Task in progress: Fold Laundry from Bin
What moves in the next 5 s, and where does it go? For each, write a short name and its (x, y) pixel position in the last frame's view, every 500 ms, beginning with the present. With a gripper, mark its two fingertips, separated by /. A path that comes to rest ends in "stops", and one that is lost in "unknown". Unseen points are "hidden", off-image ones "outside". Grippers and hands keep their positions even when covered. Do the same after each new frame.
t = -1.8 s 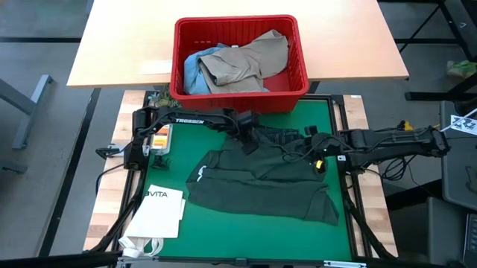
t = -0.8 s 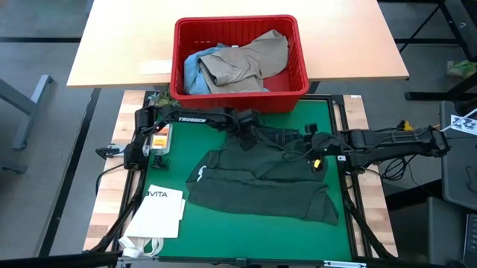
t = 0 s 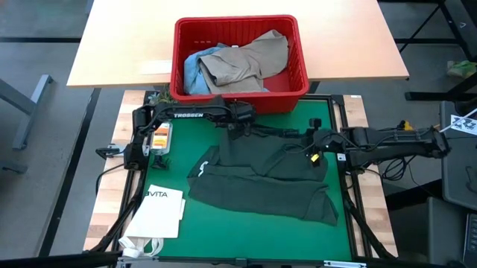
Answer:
dark green shorts: (263, 176) (263, 176) (263, 176) (263, 176) (263, 177) (263, 179) (263, 182) (262, 185) (261, 191) stops
left gripper: (229, 130)/(231, 129) (228, 132)/(231, 130) (228, 133)/(230, 132) (227, 135)/(230, 134) (227, 138)/(229, 137) (223, 148)/(225, 146) (214, 167)/(216, 165) (205, 186)/(207, 185) (195, 202)/(198, 200) (200, 202)/(204, 200) (202, 198)/(209, 194)
right gripper: (305, 143)/(306, 145) (305, 145)/(306, 147) (306, 147)/(307, 149) (306, 148)/(308, 151) (307, 149)/(309, 151) (313, 149)/(314, 152) (312, 163)/(314, 165) (312, 177)/(313, 179) (311, 201)/(312, 203) (307, 204)/(309, 206) (307, 203)/(310, 208)

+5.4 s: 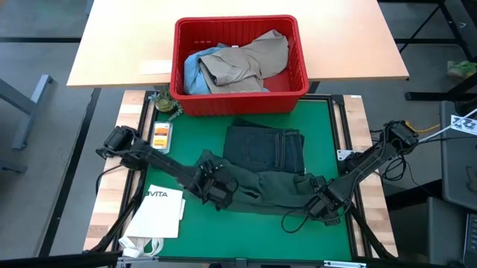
left gripper: (206, 184)/(214, 179) (210, 182)/(213, 180) (202, 201)/(204, 199) (198, 205)/(203, 202) (209, 198)/(217, 194) (223, 179)/(229, 172) (224, 175)/(230, 168) (221, 172)/(227, 166) (217, 171)/(221, 168) (212, 172)/(214, 170) (207, 174)/(209, 173)
right gripper: (307, 203)/(310, 208) (307, 203)/(310, 208) (307, 203)/(310, 208) (307, 203)/(310, 208) (313, 199)/(317, 205) (312, 183)/(317, 190) (306, 177)/(309, 185) (304, 173)/(307, 181) stops

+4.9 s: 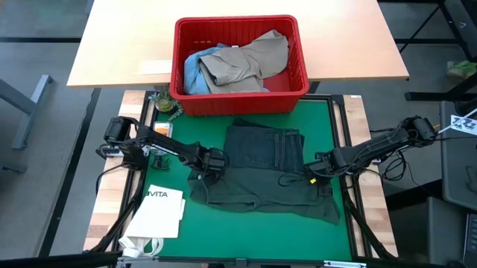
dark green shorts: (261, 190) (261, 190) (261, 191) (259, 191) (257, 192) (250, 194) stops
left gripper: (206, 175)/(208, 173) (212, 170)/(215, 169) (209, 188)/(212, 187) (211, 197)/(213, 195) (212, 204)/(215, 202) (212, 206)/(215, 204) (215, 206)/(218, 204) (220, 205)/(224, 202) (226, 204)/(230, 200) (229, 205)/(233, 201) (231, 206)/(233, 204)
right gripper: (306, 175)/(306, 177) (306, 175)/(306, 177) (305, 176)/(306, 178) (306, 174)/(306, 176) (307, 175)/(307, 178) (307, 188)/(309, 191) (308, 195)/(309, 198) (307, 196)/(310, 201) (307, 198)/(310, 204) (307, 201)/(310, 205) (311, 205)/(313, 207)

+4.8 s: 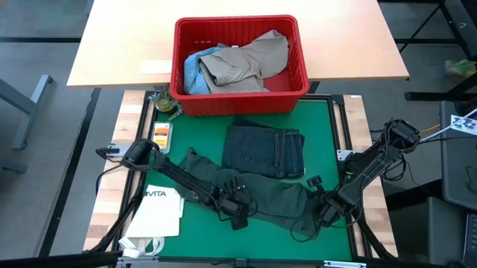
dark green shorts: (248, 195) (252, 199) (254, 201) stops
right gripper: (308, 203)/(309, 205) (317, 209)/(318, 211) (322, 215)/(323, 217) (322, 216)/(324, 219) (320, 216)/(322, 219) (318, 216)/(320, 219) (314, 214)/(317, 218) (310, 211)/(315, 218) (311, 214)/(315, 219) (312, 216)/(315, 221) (314, 219)/(316, 221)

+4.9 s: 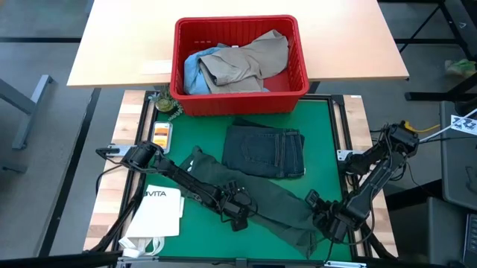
left gripper: (232, 206)/(234, 204) (233, 206)/(235, 204) (233, 207)/(236, 205) (236, 205)/(239, 202) (239, 203)/(242, 200) (238, 200)/(241, 197) (230, 199)/(234, 196) (227, 206)/(231, 203) (234, 206)/(238, 203) (241, 206)/(245, 203) (245, 206)/(248, 203)
right gripper: (313, 217)/(315, 220) (319, 226)/(320, 229) (332, 232)/(333, 234) (329, 231)/(331, 233) (327, 230)/(329, 232) (318, 226)/(319, 228) (299, 215)/(300, 217) (287, 201)/(289, 203) (285, 207)/(288, 211) (283, 214)/(287, 219) (288, 216)/(291, 220)

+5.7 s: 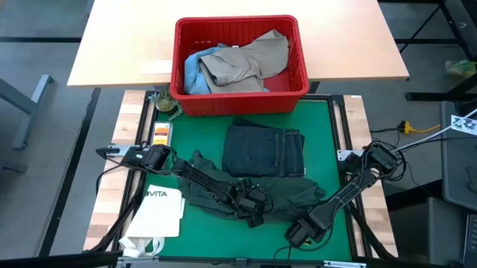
dark green shorts: (251, 194) (254, 195) (256, 195) (257, 196) (257, 199) (257, 201) (257, 201) (256, 201) (257, 202) (259, 205) (262, 208)
right gripper: (294, 220)/(297, 222) (314, 219)/(316, 221) (328, 219)/(330, 220) (332, 219)/(334, 220) (329, 222)/(332, 225) (327, 224)/(332, 228) (315, 220)/(321, 225) (307, 214)/(311, 219) (311, 215)/(313, 218) (322, 226)/(324, 228) (329, 236)/(331, 238)

